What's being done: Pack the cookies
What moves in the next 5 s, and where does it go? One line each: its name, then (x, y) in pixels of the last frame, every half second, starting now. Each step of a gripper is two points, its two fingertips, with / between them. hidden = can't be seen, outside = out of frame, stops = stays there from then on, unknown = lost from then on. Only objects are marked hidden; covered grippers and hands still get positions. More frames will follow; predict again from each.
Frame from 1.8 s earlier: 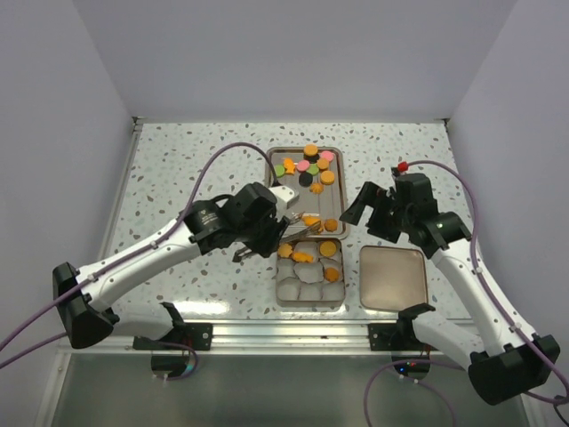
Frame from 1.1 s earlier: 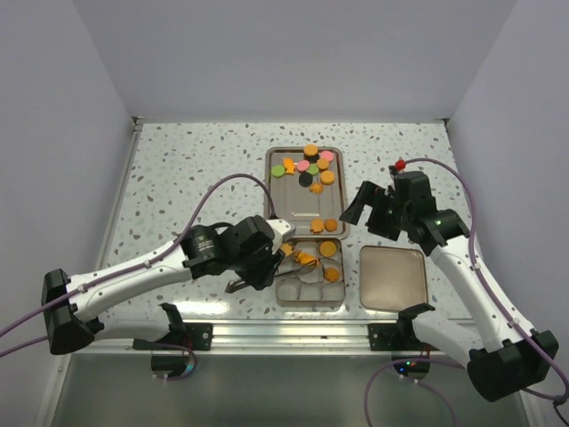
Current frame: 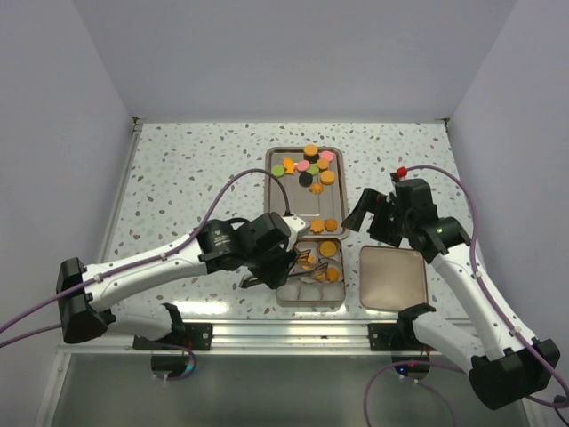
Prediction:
metal tongs: (283, 272) (292, 232) (298, 209) (302, 199) (305, 196) (299, 207) (298, 208) (285, 217) (263, 247) (250, 269) (247, 278)
orange swirl cookie: (317, 188) (317, 188) (317, 188) (317, 188) (317, 188) (317, 188) hidden (304, 203) (288, 221) (282, 240) (283, 252)
robot's left gripper: (271, 270)/(285, 282) (279, 230)/(295, 241) (282, 210)/(297, 218) (288, 200)/(303, 206) (295, 197)/(310, 203) (288, 209)/(301, 215) (288, 210)/(298, 214) (278, 197)/(289, 201) (246, 241)/(256, 246) (237, 279)/(246, 286) (236, 283)/(245, 290)
robot's right gripper: (344, 223)/(370, 234) (345, 222)/(372, 233) (350, 218)/(378, 228) (351, 214)/(380, 224) (351, 214)/(381, 222) (352, 214)/(382, 222) (351, 215)/(381, 222) (350, 214)/(380, 222) (341, 214)/(368, 224) (339, 217)/(365, 228) (339, 221)/(366, 231)

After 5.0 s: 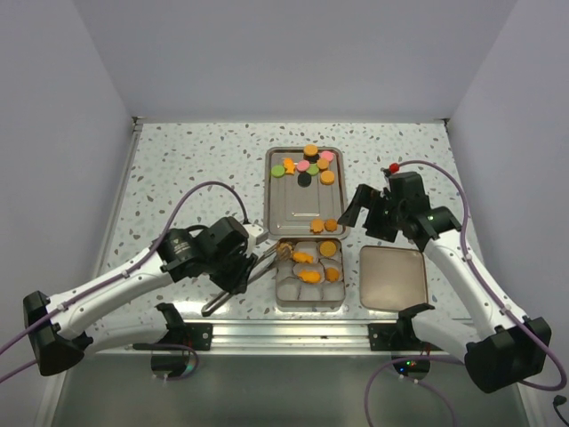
metal tongs: (247, 278) (246, 281) (245, 282) (245, 282) (255, 267) (277, 241) (292, 216) (299, 197) (297, 191) (296, 189) (289, 196)
orange swirl cookie: (283, 252) (285, 258) (287, 263) (287, 267) stops
robot's left gripper: (236, 283)/(245, 289) (236, 286)/(245, 293) (235, 285)/(246, 294) (234, 285)/(246, 294) (239, 276)/(252, 286) (264, 241)/(280, 252) (276, 211)/(292, 219) (283, 203)/(299, 210) (281, 194)/(296, 200) (285, 195)/(296, 199) (276, 195)/(287, 199)
robot's right gripper: (339, 221)/(366, 231) (340, 221)/(366, 232) (341, 223)/(367, 234) (341, 224)/(367, 235) (341, 225)/(367, 235) (343, 225)/(369, 235) (347, 218)/(376, 225) (347, 217)/(378, 220) (348, 216)/(380, 219) (348, 216)/(380, 219) (343, 218)/(375, 221)

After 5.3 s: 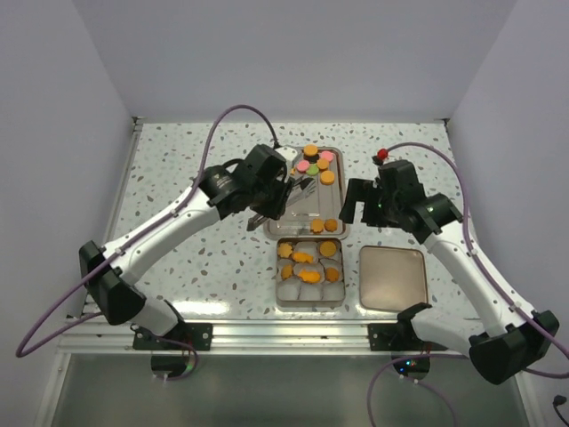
metal tongs: (282, 203) (289, 253) (292, 278) (292, 287) (296, 282) (296, 256) (296, 242) (296, 229) (296, 230) (289, 227) (279, 222)
black round cookie: (306, 183) (325, 241) (332, 273) (333, 289) (337, 291) stops
orange flower-shaped cookie: (317, 226) (317, 226) (317, 226) (317, 226) (317, 226) (317, 226) (317, 225) (317, 224) (316, 222) (314, 214) (312, 205)
robot's left gripper: (272, 206)/(284, 211) (278, 252)/(288, 260) (282, 279)/(290, 289) (283, 286)/(292, 297) (286, 283)/(296, 295) (283, 250)/(296, 261) (277, 223)/(292, 232) (283, 226)/(296, 236) (284, 230)/(296, 239) (281, 224)/(290, 231) (271, 220)/(281, 227)
robot's right gripper: (341, 215)/(372, 218) (339, 200)/(370, 203) (343, 201)/(374, 207) (347, 208)/(379, 214) (348, 208)/(380, 214) (348, 207)/(380, 214) (354, 210)/(386, 218) (360, 216)/(393, 225) (359, 217)/(392, 225) (358, 217)/(390, 225) (347, 213)/(378, 221)

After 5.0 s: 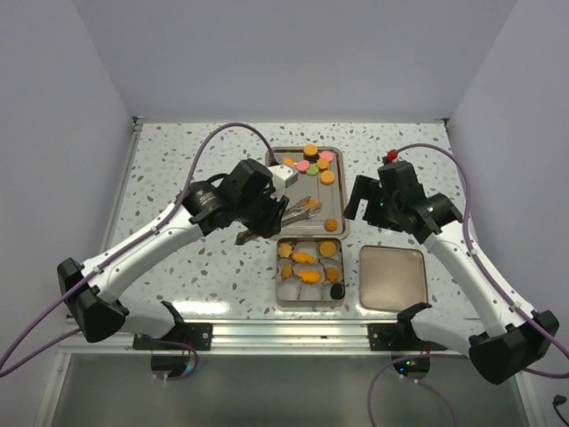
metal tongs: (278, 222) (275, 259) (272, 291) (279, 278) (288, 262) (297, 247) (307, 233) (312, 225) (311, 228) (308, 220) (288, 229)
orange flower-shaped cookie: (312, 205) (312, 251) (309, 288) stops
orange round cookie: (331, 225) (331, 225) (331, 225) (331, 225) (331, 225) (331, 225) (331, 224) (331, 223) (332, 221) (328, 209) (314, 212)
robot's left gripper: (270, 223)/(280, 230) (270, 277)/(278, 286) (263, 291)/(271, 299) (262, 289)/(272, 300) (273, 272)/(284, 284) (290, 238)/(301, 248) (301, 224)/(313, 234) (301, 225)/(314, 235) (303, 228)/(313, 236) (303, 221)/(312, 228) (275, 221)/(286, 228)
robot's right gripper: (346, 212)/(377, 220) (337, 207)/(368, 214) (335, 211)/(366, 218) (336, 211)/(366, 218) (336, 211)/(366, 218) (351, 197)/(383, 204) (369, 210)/(403, 218) (368, 212)/(403, 220) (367, 213)/(402, 219) (365, 212)/(400, 217) (344, 200)/(375, 206)

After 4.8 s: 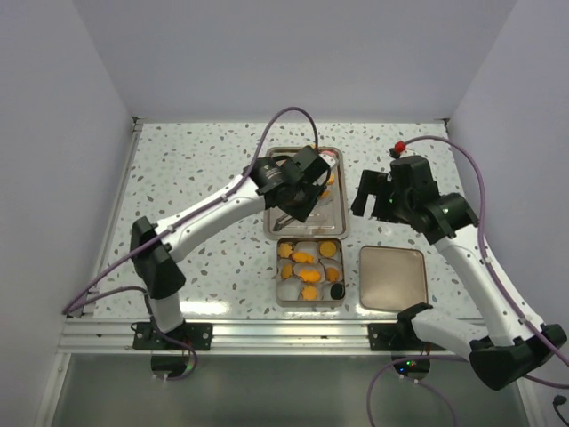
metal tongs: (303, 209) (265, 259) (253, 285) (254, 292) (262, 271) (240, 221) (228, 200) stops
orange round cookie: (324, 192) (298, 242) (288, 271) (291, 285) (290, 290) stops
robot's left gripper: (295, 210)/(305, 216) (256, 258)/(266, 266) (240, 291)/(250, 298) (243, 295)/(255, 304) (247, 281)/(261, 291) (225, 215)/(244, 217) (215, 207)/(232, 206) (215, 213)/(234, 212) (212, 208)/(239, 207) (205, 192)/(235, 188) (198, 197)/(229, 193)
robot's right gripper: (353, 206)/(386, 211) (334, 197)/(364, 204) (329, 203)/(358, 211) (331, 208)/(360, 216) (331, 208)/(360, 216) (333, 207)/(362, 216) (343, 218)/(373, 227) (353, 227)/(384, 237) (352, 259)/(383, 268) (353, 270)/(366, 274) (360, 272)/(360, 272)

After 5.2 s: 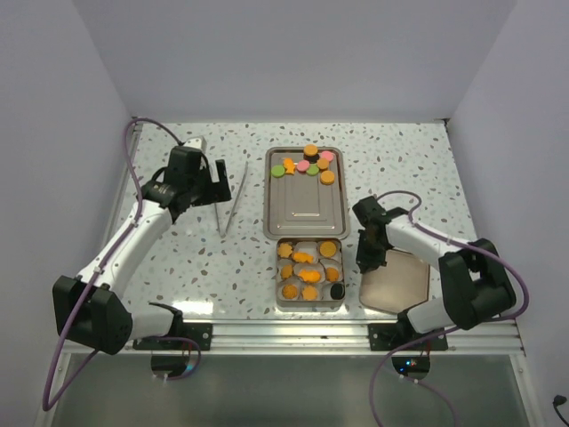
square gold tin lid: (395, 281) (375, 217) (307, 140) (292, 107) (277, 108) (258, 118) (253, 130) (252, 146) (253, 174) (258, 197) (262, 201)
robot's left gripper: (198, 198)/(229, 193) (209, 175)/(239, 170) (244, 162)/(259, 155) (244, 157)/(239, 149) (242, 147)/(228, 133) (243, 137)/(228, 123) (233, 127)/(228, 123) (228, 134)/(226, 132) (230, 166)/(228, 165) (241, 189)/(241, 187) (241, 188)/(240, 186)
robot's right gripper: (363, 270)/(363, 270) (358, 194)/(358, 194) (306, 115)/(306, 115) (319, 86)/(318, 86) (303, 89)/(303, 89) (280, 102)/(280, 102) (281, 108)/(280, 108) (300, 128)/(282, 148) (293, 154)/(295, 173) (295, 189)/(301, 200) (298, 203)/(305, 213)

